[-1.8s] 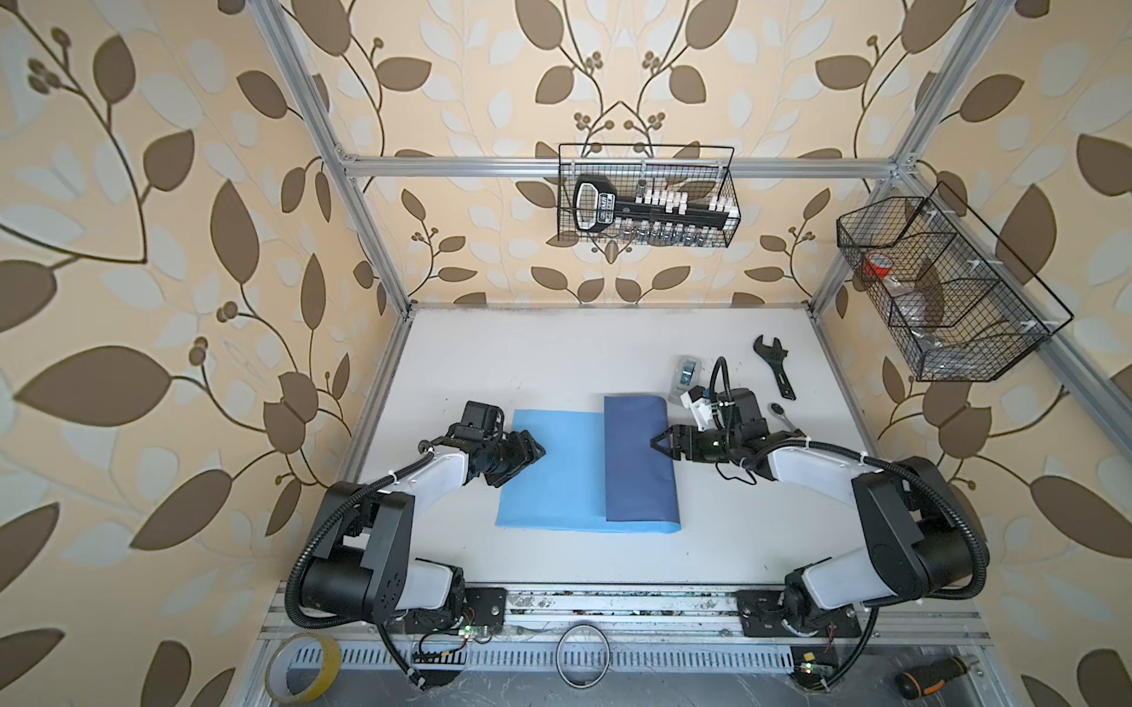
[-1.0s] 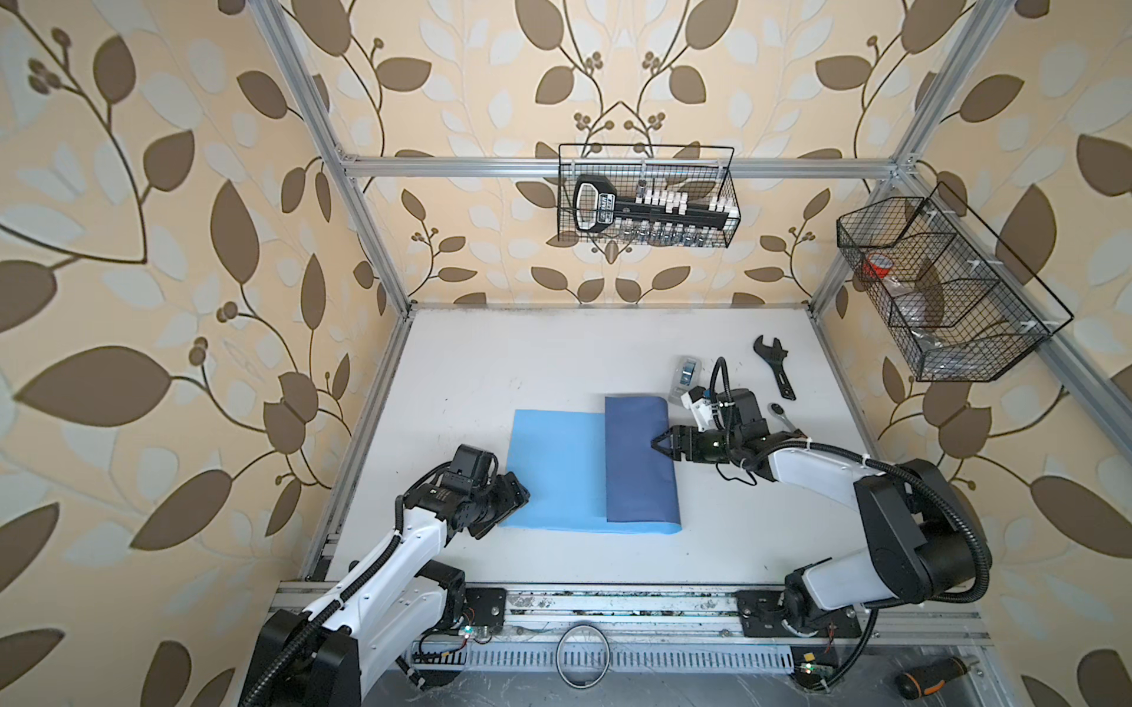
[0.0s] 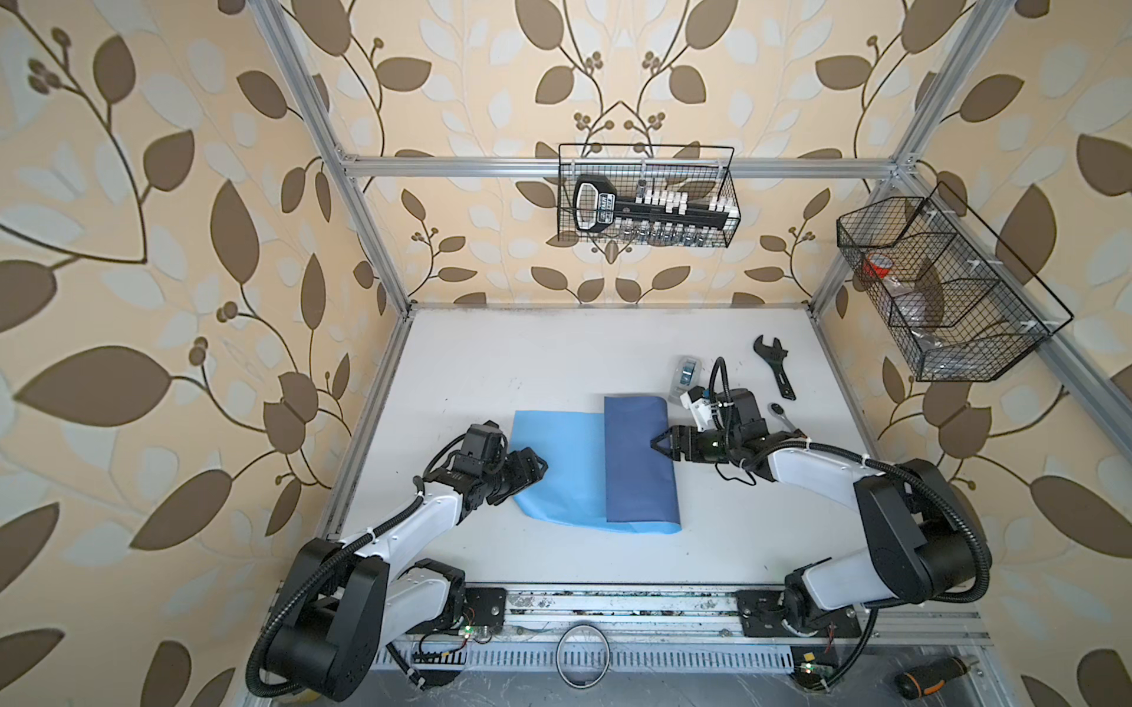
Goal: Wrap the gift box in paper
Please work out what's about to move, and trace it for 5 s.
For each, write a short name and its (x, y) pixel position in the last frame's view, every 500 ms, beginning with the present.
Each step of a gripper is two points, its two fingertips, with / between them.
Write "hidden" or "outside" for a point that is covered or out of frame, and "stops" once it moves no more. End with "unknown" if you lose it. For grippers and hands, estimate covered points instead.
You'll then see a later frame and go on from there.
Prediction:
blue wrapping paper: (594, 465) (594, 465) (593, 465) (595, 465) (601, 465) (607, 465) (616, 465) (624, 466) stops
left gripper: (547, 467)/(534, 452) (544, 449)/(532, 436) (537, 445)/(525, 431) (535, 446)/(526, 433) (547, 443)/(540, 433) (558, 441)/(554, 433) (582, 438)/(578, 432) (608, 436)/(605, 430) (635, 433)/(631, 428) (639, 435)/(635, 430) (629, 438)/(626, 433)

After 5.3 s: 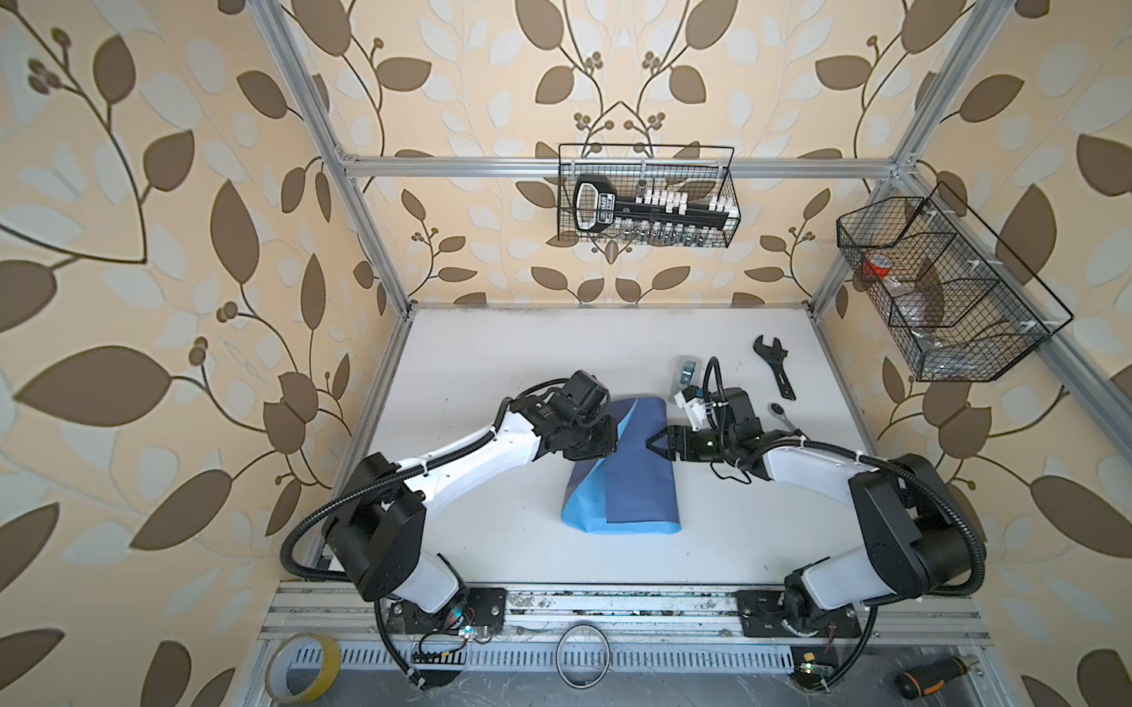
blue wrapping paper: (626, 468) (615, 467) (614, 465) (607, 466) (602, 467) (603, 467) (616, 464) (625, 462) (622, 462) (619, 463) (608, 466)
left gripper: (615, 445)/(612, 440) (585, 445)/(582, 440) (574, 447)/(571, 441) (561, 452)/(557, 447) (549, 458)/(546, 453) (550, 457)/(546, 452) (582, 452)/(578, 446) (607, 448)/(603, 443) (594, 447)/(591, 442) (582, 446)/(578, 441) (554, 456)/(551, 451)

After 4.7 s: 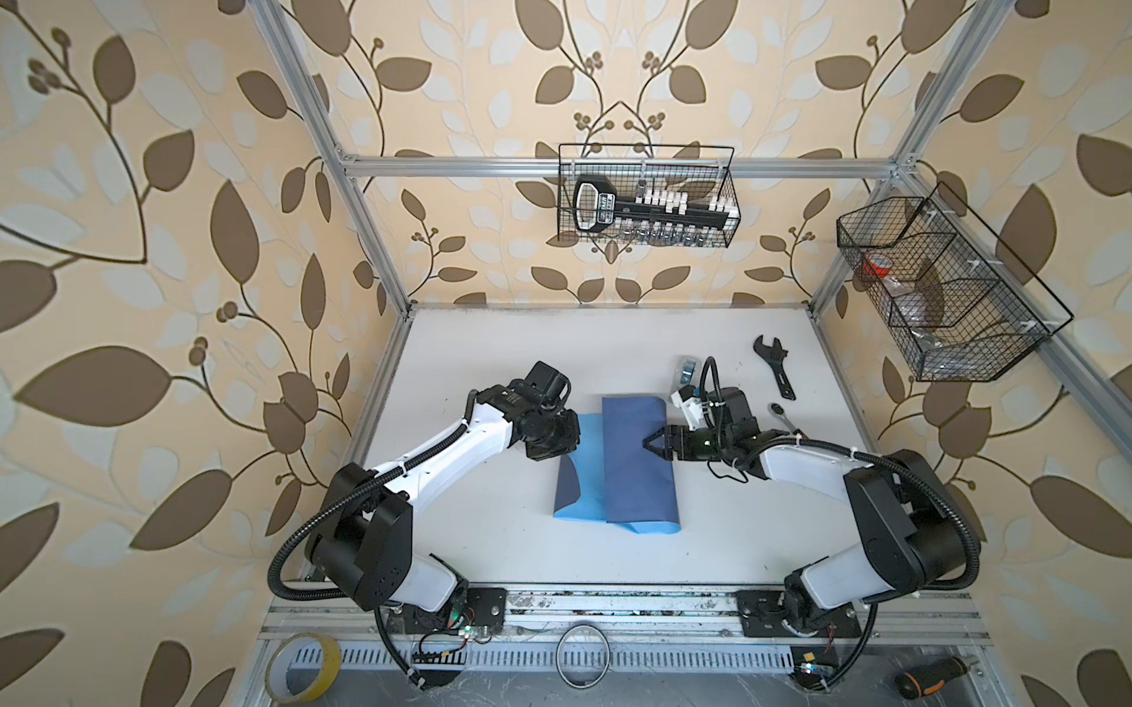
blue wrapping paper: (617, 463) (606, 467) (611, 466) (624, 465) (630, 463) (636, 462) stops
left gripper: (577, 445)/(573, 440) (547, 458)/(543, 453) (556, 451)/(553, 446) (592, 445)/(589, 440) (617, 444)/(613, 438) (641, 442)/(638, 437) (654, 445)/(651, 439) (657, 453)/(653, 446) (659, 459)/(654, 453) stops

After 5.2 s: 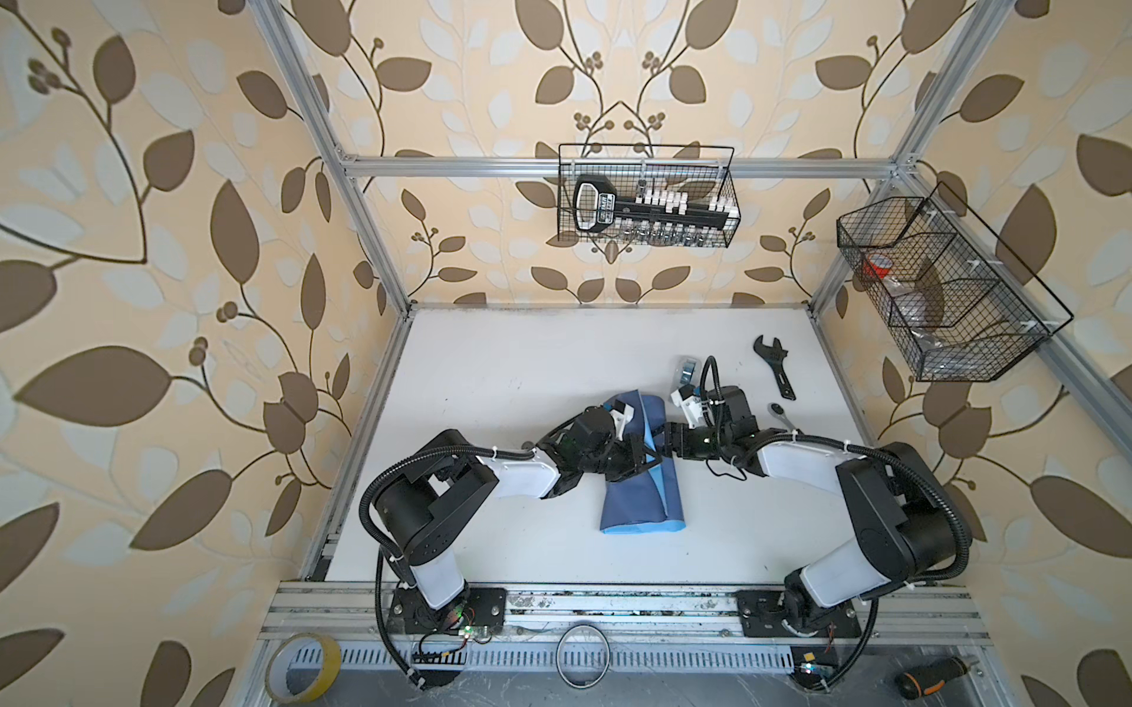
left gripper: (662, 460)/(656, 454) (663, 458)/(658, 452) (665, 458)/(660, 451) (673, 454)/(665, 444) (680, 451)/(669, 440) (674, 449)/(665, 437) (653, 447)/(646, 434) (638, 448)/(631, 435) (642, 451)/(635, 437) (629, 449)/(622, 436) (616, 447)/(609, 435)
right gripper: (644, 437)/(647, 445) (646, 433)/(649, 442) (654, 417)/(658, 426) (671, 414)/(674, 423) (670, 422)/(674, 431) (661, 430)/(664, 438) (660, 430)/(663, 438) (662, 429)/(665, 438) (669, 428)/(672, 437) (649, 435)/(653, 444) (630, 442)/(634, 451)

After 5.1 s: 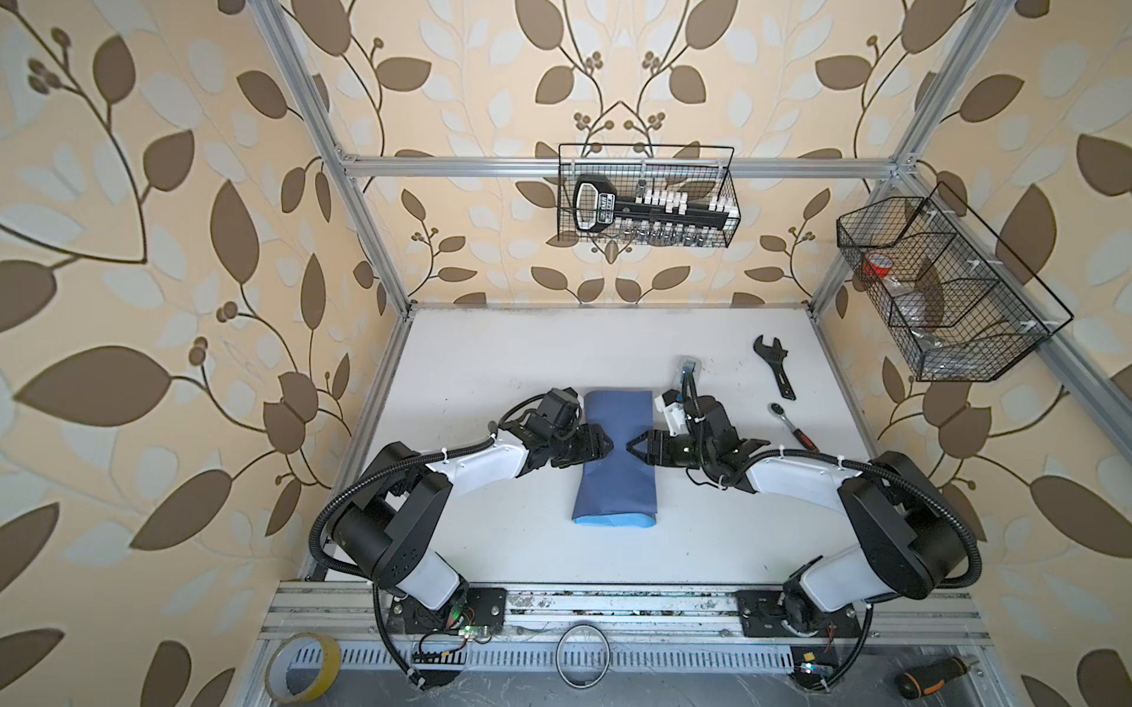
right gripper: (626, 444)/(630, 452) (648, 423)/(652, 431) (670, 402)/(674, 410) (679, 394)/(683, 401) (682, 392)/(686, 399) (684, 388)/(687, 395) (683, 383)/(685, 390) stops

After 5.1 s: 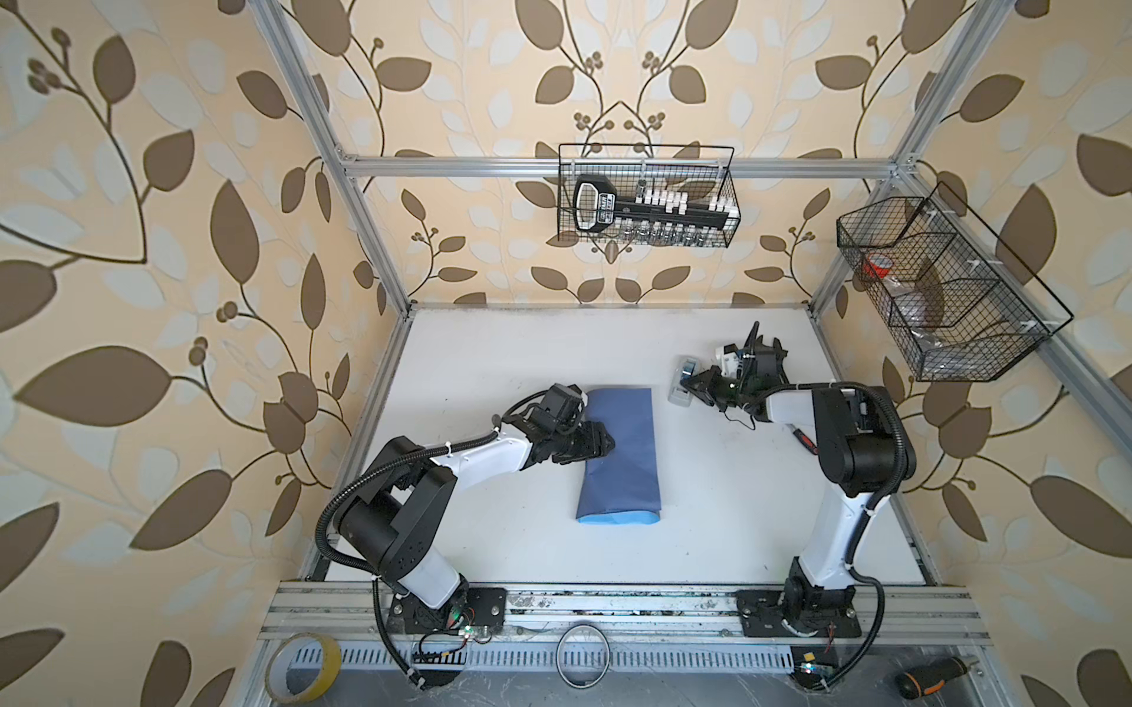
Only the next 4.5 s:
right gripper: (679, 380)/(681, 385) (679, 380)/(681, 385) (679, 380)/(681, 385) (679, 381)/(680, 385) (679, 382)/(679, 385) (679, 382)/(679, 385) (679, 386)/(679, 390) (676, 391)/(676, 395) (677, 395)/(677, 399) (679, 406)/(679, 409)

